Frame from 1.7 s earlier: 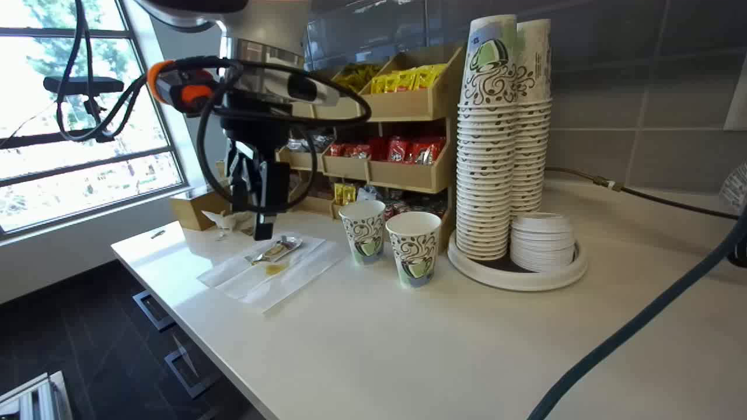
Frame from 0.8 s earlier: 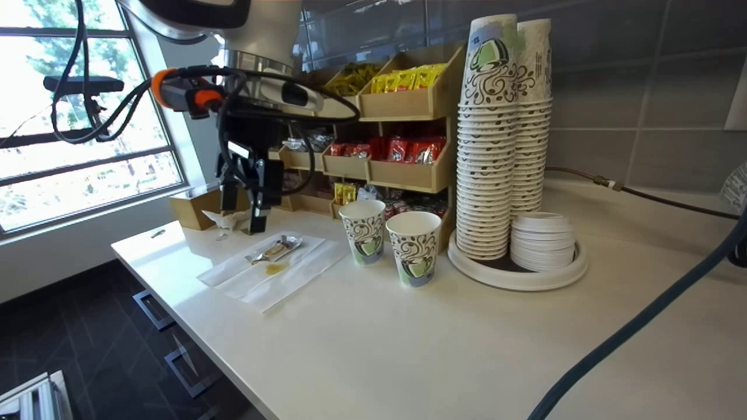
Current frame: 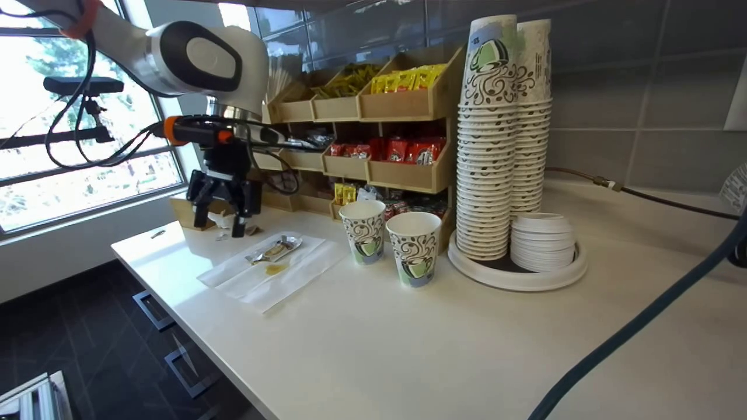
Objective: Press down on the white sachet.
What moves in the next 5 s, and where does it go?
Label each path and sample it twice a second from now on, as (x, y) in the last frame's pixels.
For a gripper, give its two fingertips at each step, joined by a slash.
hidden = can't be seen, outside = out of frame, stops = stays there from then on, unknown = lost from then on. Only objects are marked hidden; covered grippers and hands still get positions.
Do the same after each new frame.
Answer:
gripper: (237, 238)/(203, 229) (256, 229)/(222, 223) (275, 219)/(245, 216) (273, 230)/(259, 228) (272, 240)/(272, 240) (278, 243)/(278, 243) (282, 244)/(281, 244) (283, 245)/(282, 245) (284, 245)/(284, 245) (285, 243)/(284, 243) (279, 245)/(278, 245)

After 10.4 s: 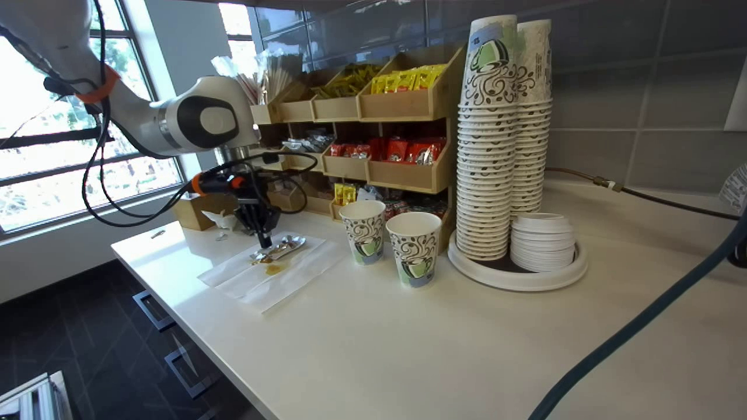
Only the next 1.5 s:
gripper: (268, 247)/(267, 247) (270, 233)/(269, 233) (276, 218)/(260, 219) (277, 205)/(247, 208)

